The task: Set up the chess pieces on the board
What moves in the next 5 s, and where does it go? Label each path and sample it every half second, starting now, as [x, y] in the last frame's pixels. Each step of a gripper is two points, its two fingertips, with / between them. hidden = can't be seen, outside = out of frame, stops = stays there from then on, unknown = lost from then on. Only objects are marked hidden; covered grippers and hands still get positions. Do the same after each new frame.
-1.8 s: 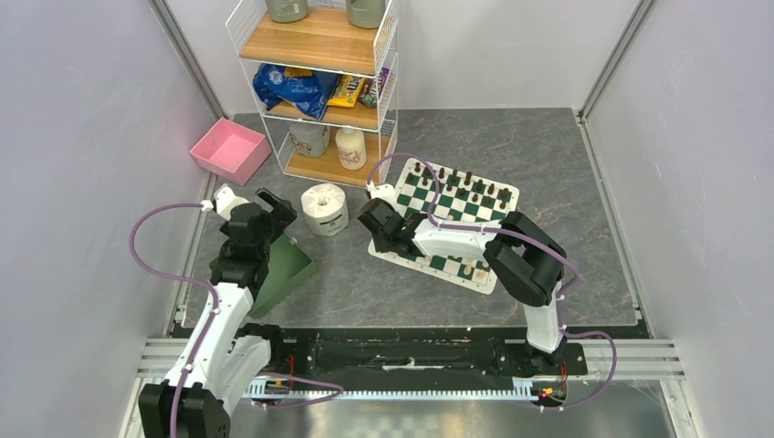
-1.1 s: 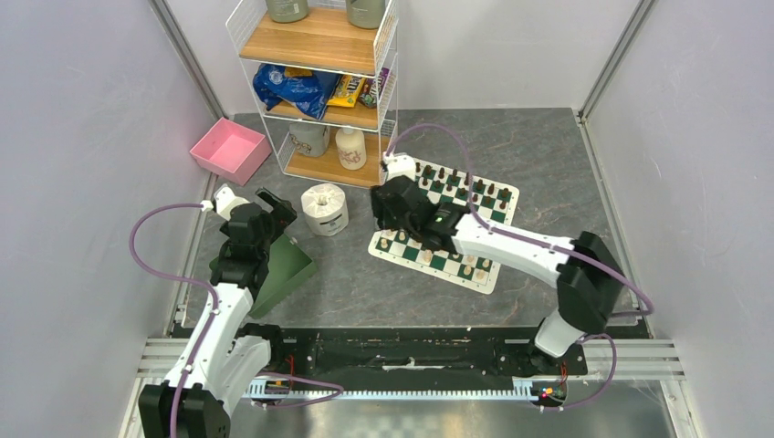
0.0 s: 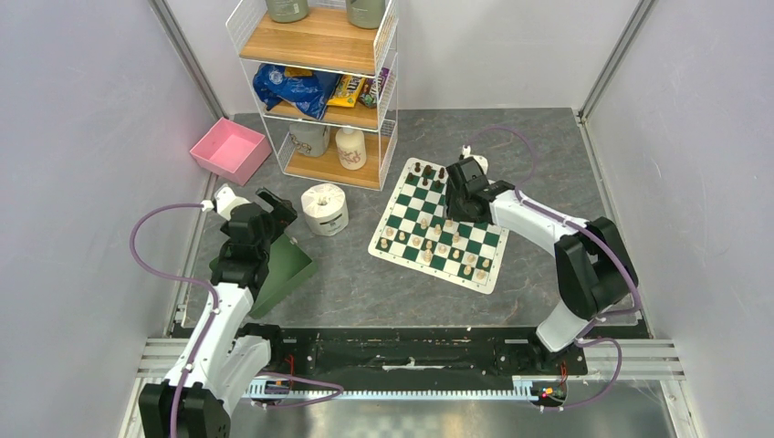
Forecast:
light wooden chess king: [450, 220] [450, 220] [450, 220] [450, 220] [450, 220] [450, 220] hidden [441, 256] stops
robot's right gripper: [448, 214]/[464, 216] [447, 214]/[458, 215] [446, 213]/[454, 214] [447, 215]/[455, 215] [446, 216]/[452, 217] [447, 217]/[451, 217] [445, 211]/[449, 211] [440, 252]/[444, 252] stops

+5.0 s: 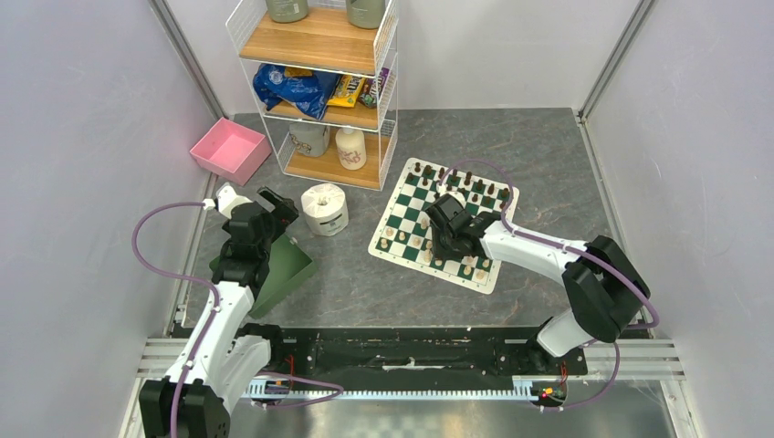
robot's left gripper: [266, 222]/[290, 200] [266, 223]/[289, 201] [261, 203]/[283, 179] [249, 204]/[271, 178] [246, 201]/[271, 175] [251, 239]/[277, 217] [266, 240]/[292, 220] [260, 239]/[287, 219] stops
robot's right gripper: [435, 255]/[442, 255] [432, 247]/[452, 246] [448, 211]/[475, 214] [452, 206]/[482, 212] [449, 183]/[478, 188] [456, 218]/[477, 222] [452, 229]/[466, 232] stops

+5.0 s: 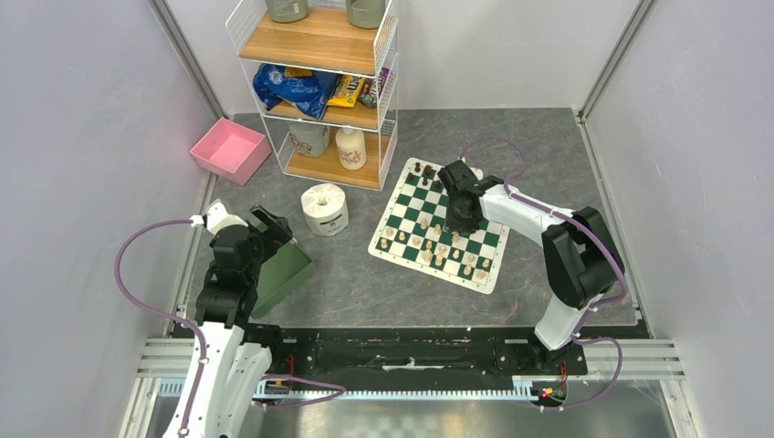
light wooden chess bishop: [456, 237] [456, 237] [456, 237] [456, 237] [456, 237] hidden [452, 264] stops
robot's left gripper: [257, 240]/[284, 219] [257, 240]/[284, 220] [257, 240]/[284, 220] [257, 240]/[284, 219] [257, 240]/[283, 219] [257, 239]/[284, 219] [257, 239]/[284, 219] [257, 239]/[284, 219] [258, 241]/[284, 220] [252, 231]/[279, 209] [252, 224]/[283, 207]
robot's right gripper: [452, 230]/[460, 231] [455, 231]/[458, 231] [454, 231]/[460, 232] [454, 233]/[461, 233] [457, 234]/[459, 234] [455, 248]/[458, 248] [454, 261]/[457, 261] [452, 262]/[455, 262] [448, 262]/[458, 262] [448, 248]/[474, 249] [463, 253]/[492, 256]

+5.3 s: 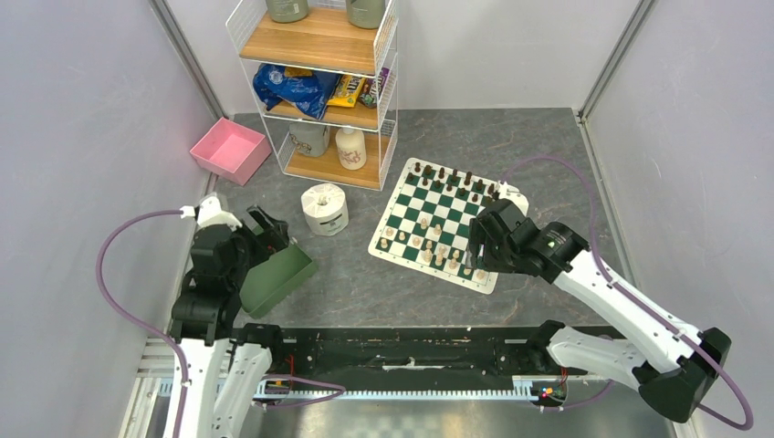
robot's right gripper: [467, 260]/[499, 263] [469, 262]/[501, 266] [444, 239]/[469, 242] [426, 218]/[445, 218] [415, 214]/[431, 213] [414, 213]/[430, 212] [417, 214]/[429, 213] [419, 218]/[429, 217] [422, 218]/[426, 218] [424, 217]/[426, 217] [411, 224]/[412, 224]

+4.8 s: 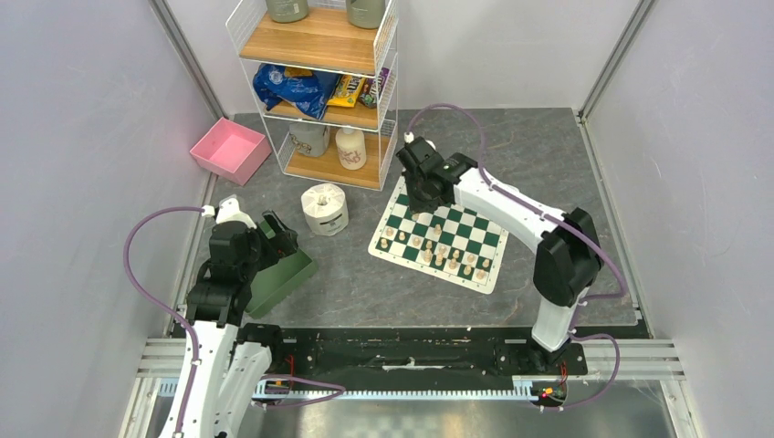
light wooden chess bishop: [416, 215] [414, 237] [411, 249] stops
light wooden chess knight: [437, 229] hidden hidden [437, 229] [437, 229] [437, 229] [437, 229] [437, 229] [436, 226] [434, 220] [418, 228]
robot's right gripper: [415, 211]/[417, 210] [416, 240]/[417, 240] [411, 244]/[412, 243] [410, 245]/[412, 244] [405, 244]/[416, 242] [431, 213]/[449, 213] [435, 226]/[447, 225] [437, 224]/[442, 224] [436, 225]/[441, 225] [438, 220]/[438, 220] [403, 222]/[403, 222]

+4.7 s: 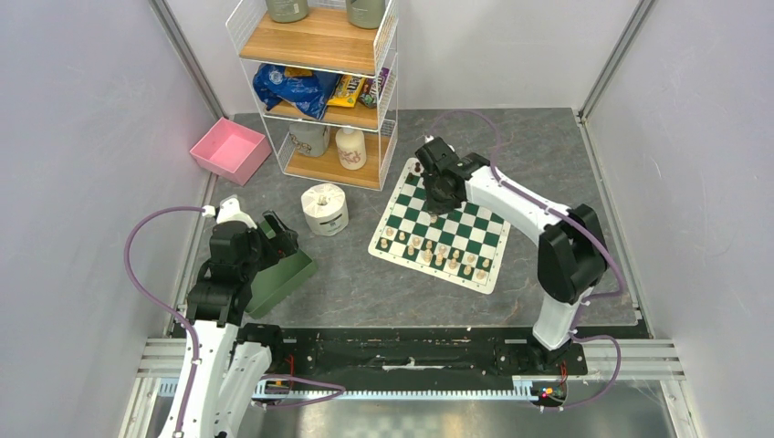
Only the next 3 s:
light wooden chess knight: [433, 218] [410, 233] [397, 243] stops
robot's right gripper: [434, 213]/[434, 213] [396, 228]/[396, 228] [397, 238]/[397, 238] [397, 242]/[398, 242] [391, 242]/[402, 239] [424, 207]/[459, 205] [518, 232]/[553, 246]

